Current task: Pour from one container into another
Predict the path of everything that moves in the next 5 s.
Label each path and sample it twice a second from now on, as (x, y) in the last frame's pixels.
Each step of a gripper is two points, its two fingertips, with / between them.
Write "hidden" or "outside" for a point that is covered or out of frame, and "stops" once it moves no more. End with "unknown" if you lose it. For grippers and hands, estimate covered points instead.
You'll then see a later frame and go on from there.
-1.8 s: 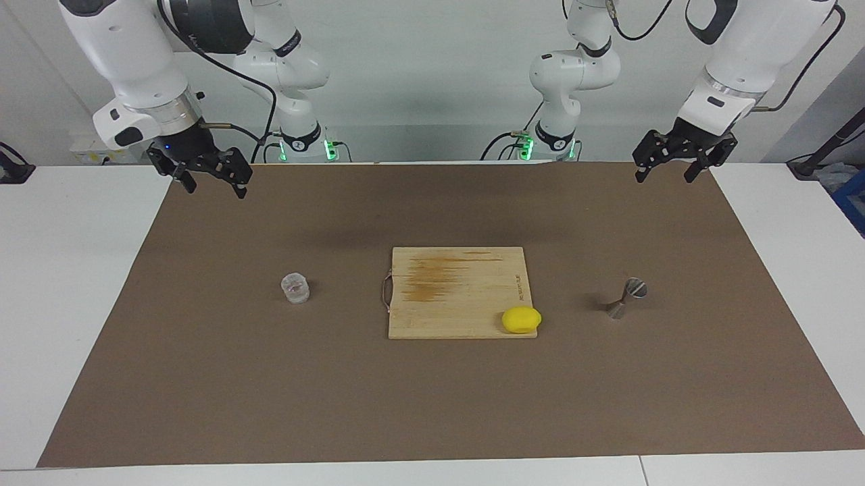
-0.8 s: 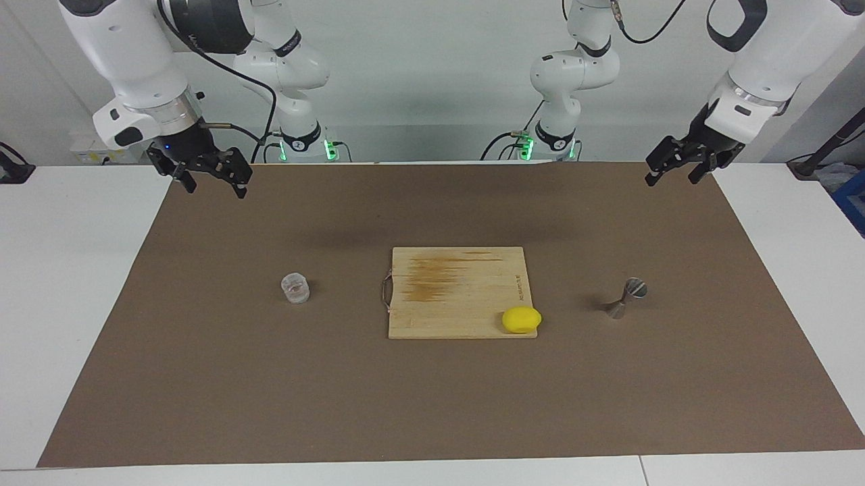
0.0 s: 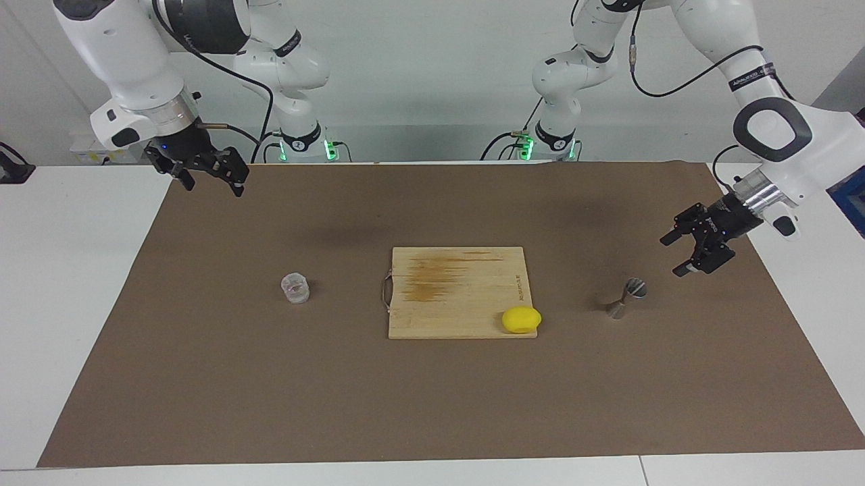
metal jigger: (627, 298) (627, 298) (627, 298) (627, 298) (627, 298) (627, 298) (627, 298) (627, 298) (627, 298) (618, 297) (591, 294)
robot's left gripper: (676, 268)/(669, 241) (684, 279)/(649, 254) (673, 279)/(634, 259) (660, 285)/(621, 267) (662, 290)/(623, 274) (658, 294)/(624, 281) (658, 296)/(627, 285) (651, 299)/(621, 288) (652, 300)/(622, 289) (649, 300)/(624, 291) (645, 301)/(622, 293)
robot's right gripper: (193, 187)/(239, 192) (191, 187)/(232, 197) (205, 190)/(233, 210) (222, 208)/(233, 237) (239, 220)/(241, 255) (254, 244)/(251, 279) (260, 251)/(259, 285) (261, 254)/(259, 288) (274, 271)/(268, 305) (279, 277)/(272, 311) (285, 275)/(279, 307)

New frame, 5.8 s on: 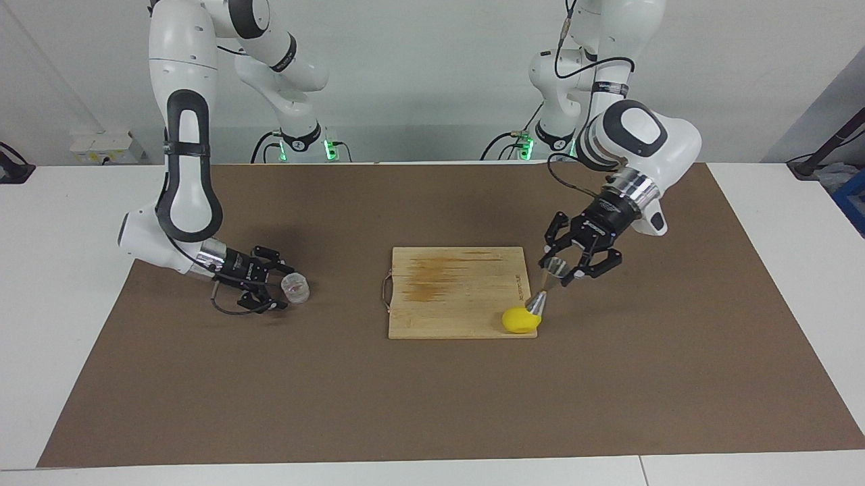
small clear cup: (295, 288) (295, 288) (295, 288) (295, 288) (294, 286) (293, 285) (290, 282) (316, 277) (338, 275) (367, 274) (384, 275)
metal jigger: (545, 288) (482, 276) (434, 296) (430, 296) stops
robot's left gripper: (583, 287)/(562, 271) (475, 271)/(463, 254) (443, 300)/(431, 283) (434, 301)/(421, 285) (428, 298)/(416, 282) (431, 299)/(416, 280) (435, 295)/(412, 266) (460, 291)/(445, 257) (512, 295)/(520, 267) (571, 298)/(598, 282) (634, 274)/(673, 273)
robot's right gripper: (292, 274)/(285, 306) (301, 273)/(297, 304) (303, 274)/(298, 306) (303, 276)/(299, 305) (305, 281)/(302, 302) (303, 283)/(300, 300) (300, 281)/(297, 299) (322, 276)/(319, 296) (345, 273)/(342, 293) (365, 274)/(364, 293) (380, 276)/(381, 295)

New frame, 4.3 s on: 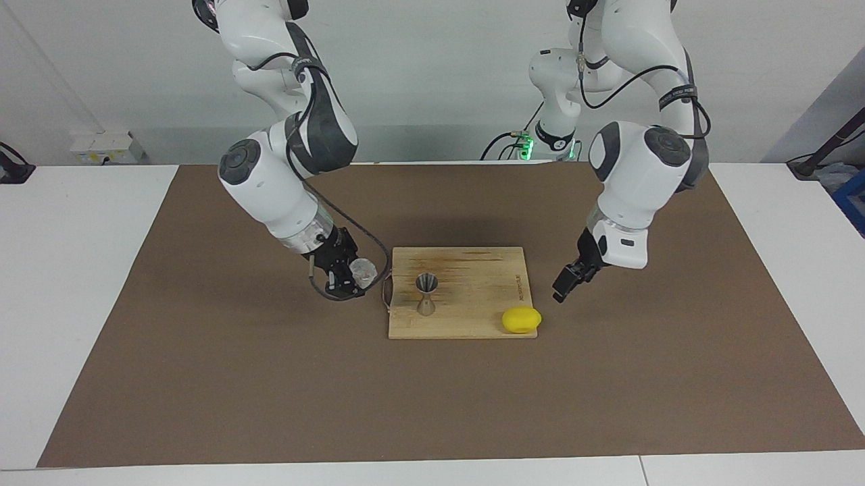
small clear cup: (362, 274) (377, 273) (392, 279) (399, 283) (404, 286) (405, 286) (406, 285) (407, 285) (406, 283) stops
robot's left gripper: (548, 299)/(570, 278) (621, 289)/(657, 283) (639, 225)/(683, 226) (647, 183)/(694, 184) stops
robot's right gripper: (358, 274)/(357, 294) (372, 275)/(373, 295) (385, 283)/(387, 302) (401, 286)/(405, 305) (402, 285)/(407, 303) (402, 284)/(409, 302) (399, 284)/(407, 301) (400, 283)/(408, 300) stops

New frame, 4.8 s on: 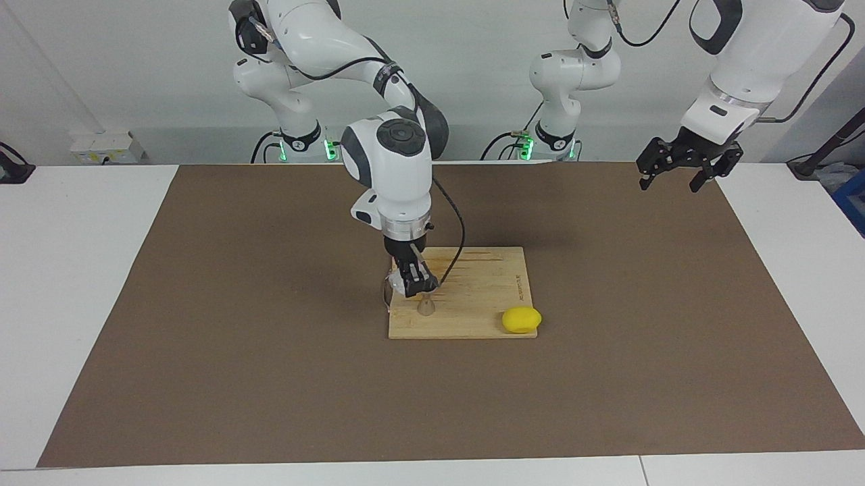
small clear cup: (406, 281) (391, 284) (375, 288) (338, 288) (312, 286) (294, 284) (283, 284) (274, 285) stops
robot's right gripper: (403, 278)/(410, 296) (396, 280)/(401, 298) (374, 288)/(376, 308) (340, 293)/(340, 312) (311, 285)/(310, 303) (300, 282)/(299, 298) (295, 283)/(293, 299) (281, 284)/(278, 300) (272, 278)/(265, 307) (243, 258)/(246, 284) (250, 244)/(277, 261)

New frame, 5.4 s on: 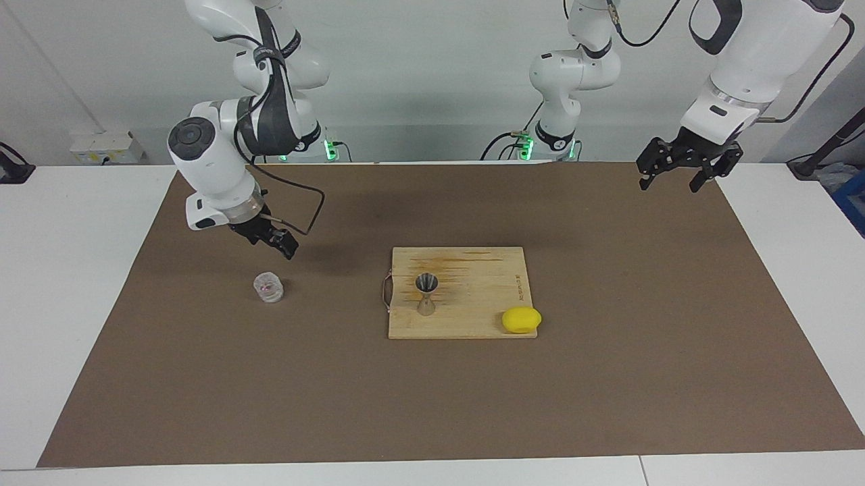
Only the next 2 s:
robot's right gripper: (251, 238)/(286, 250) (205, 199)/(245, 207) (171, 184)/(216, 192) (184, 182)/(232, 186) (182, 184)/(230, 188)

